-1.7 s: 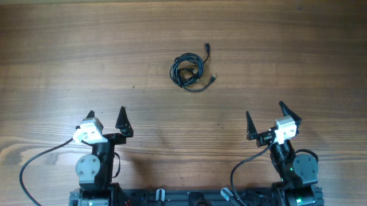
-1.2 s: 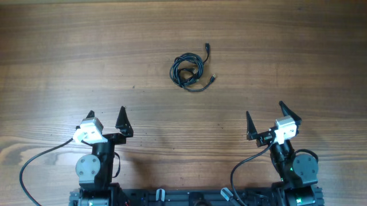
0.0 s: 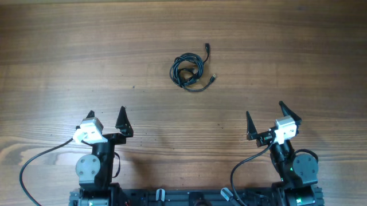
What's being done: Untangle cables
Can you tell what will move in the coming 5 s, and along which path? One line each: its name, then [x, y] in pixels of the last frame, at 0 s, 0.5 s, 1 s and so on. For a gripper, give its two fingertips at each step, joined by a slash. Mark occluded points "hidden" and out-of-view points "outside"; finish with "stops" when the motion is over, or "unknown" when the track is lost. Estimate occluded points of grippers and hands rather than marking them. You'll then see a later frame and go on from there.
robot's left gripper: [93, 111]/[122, 107] [93, 111]/[122, 107] [93, 111]/[122, 107] [93, 111]/[122, 107] [93, 110]/[121, 106] [97, 109]/[125, 107] [95, 91]/[124, 86] [106, 70]/[133, 64] [133, 63]/[157, 60] [160, 64]/[180, 64] [167, 64]/[184, 63]
robot's right gripper: [247, 112]/[278, 102] [247, 112]/[278, 102] [247, 112]/[278, 102] [248, 112]/[279, 102] [248, 110]/[279, 101] [240, 105]/[269, 91] [234, 90]/[262, 74] [230, 78]/[257, 63] [222, 77]/[246, 68] [222, 75]/[246, 67] [220, 75]/[243, 70]

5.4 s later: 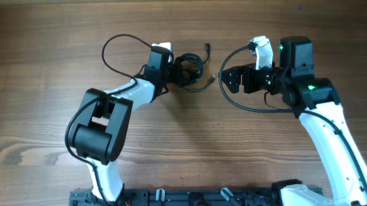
tangled black cables: [190, 70] [188, 58] [181, 36] [188, 34] [194, 43] [196, 55] [198, 62] [210, 66] [236, 67] [244, 70] [226, 76]
robot's left gripper: [169, 67]/[182, 67] [175, 51]/[176, 51] [172, 42]/[172, 41] [187, 46]/[187, 45] [188, 46]/[188, 45] [186, 46]/[187, 47] [197, 49]/[197, 50] [199, 51]/[199, 52] [203, 56]/[204, 57] [179, 49]/[200, 56] [185, 56]/[202, 51]
robot's right gripper: [220, 74]/[243, 69] [220, 60]/[241, 58] [221, 51]/[240, 54] [216, 50]/[233, 49] [211, 51]/[223, 50] [208, 50]/[219, 47] [215, 54]/[224, 50] [212, 58]/[214, 58] [239, 62]/[240, 62] [244, 61]/[245, 61] [228, 67]/[229, 67]

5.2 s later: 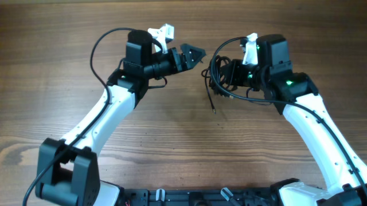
tangled black cables: [220, 78] [219, 79] [219, 80] [221, 80] [221, 69] [222, 68] [218, 72] [205, 83] [198, 89] [200, 93] [202, 97]
robot's left gripper: [188, 59]/[205, 53] [200, 67]/[214, 63] [205, 71]/[219, 68] [211, 70]/[212, 70] [190, 59]/[190, 59] [159, 49]/[159, 49] [156, 59]/[156, 59] [159, 72]/[166, 70] [165, 75]/[179, 72] [181, 80]/[194, 77] [182, 90]/[196, 88]
robot's right gripper: [222, 69]/[223, 69] [219, 71]/[219, 71] [218, 72]/[219, 72] [224, 67]/[225, 67] [246, 63]/[246, 64] [279, 70]/[279, 70] [269, 71]/[270, 72] [227, 77]/[227, 78] [219, 77]/[229, 81] [219, 74]/[236, 80] [221, 72]/[239, 79]

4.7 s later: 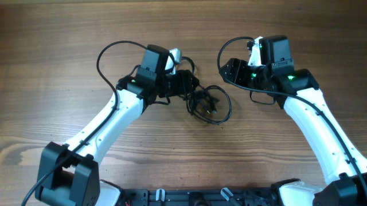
tangled black cables: [202, 97] [202, 97] [198, 87] [201, 83] [209, 81] [208, 77] [205, 72] [208, 83] [193, 92] [190, 94] [190, 94]
robot's left gripper: [186, 85]/[198, 82] [183, 93]/[195, 91] [190, 85]/[190, 85] [187, 68]/[187, 68] [194, 61]/[194, 61] [197, 53]/[197, 53] [193, 49]/[193, 49] [176, 64]/[176, 63] [165, 75]/[170, 70] [147, 69]/[160, 63] [170, 80]/[183, 78]
robot's right gripper: [221, 71]/[239, 77] [221, 72]/[239, 79] [219, 74]/[235, 79] [207, 74]/[217, 76] [205, 70]/[213, 71] [204, 69]/[210, 70] [208, 67]/[208, 67] [233, 58]/[234, 58] [234, 59]/[234, 59] [226, 62]/[235, 65] [227, 62]/[237, 67]

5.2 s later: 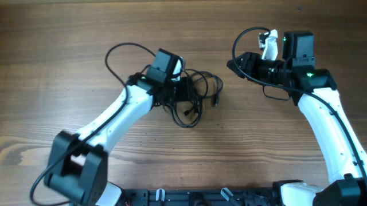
tangled black cables: [190, 94] [195, 86] [204, 72] [191, 70] [190, 75] [199, 70] [199, 74] [197, 80] [200, 85] [199, 83] [194, 76]
robot's left gripper: [184, 93]/[196, 91] [186, 100]/[196, 97] [206, 74]/[206, 74] [190, 55]/[190, 55] [190, 55]/[190, 55] [179, 51]/[179, 51] [128, 57]/[128, 57] [142, 67]/[142, 67] [160, 67]/[179, 63] [183, 71]/[202, 71] [209, 92]/[222, 94]
robot's right gripper: [228, 64]/[238, 68] [229, 66]/[239, 71] [229, 66]/[239, 71] [223, 59]/[231, 60] [204, 71]/[214, 67] [220, 67]/[221, 67] [250, 80]/[250, 81] [226, 79]/[226, 79] [217, 67]/[221, 68] [227, 58]/[240, 61] [242, 53]/[258, 58]

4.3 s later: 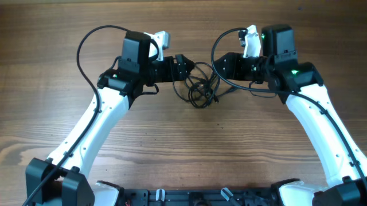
tangled black cables: [201, 86] [196, 79] [191, 72] [187, 66] [192, 68] [189, 66] [186, 65] [209, 61] [201, 70] [204, 84] [208, 92]
robot's left gripper: [173, 67]/[193, 65] [204, 86]/[220, 88] [208, 89]/[211, 89] [191, 50]/[191, 50] [199, 52]/[199, 52] [198, 47]/[198, 47] [197, 41]/[197, 41] [186, 55]/[186, 55] [153, 69]/[153, 69] [154, 74]/[154, 73] [148, 75]/[163, 68]
robot's right gripper: [215, 64]/[226, 65] [242, 52]/[258, 58] [242, 54]/[258, 59] [232, 54]/[247, 58] [212, 54]/[226, 56] [203, 59]/[215, 60] [196, 55]/[207, 55] [232, 45]/[233, 46] [245, 54]/[246, 55] [250, 47]/[252, 48] [240, 45]/[242, 46]

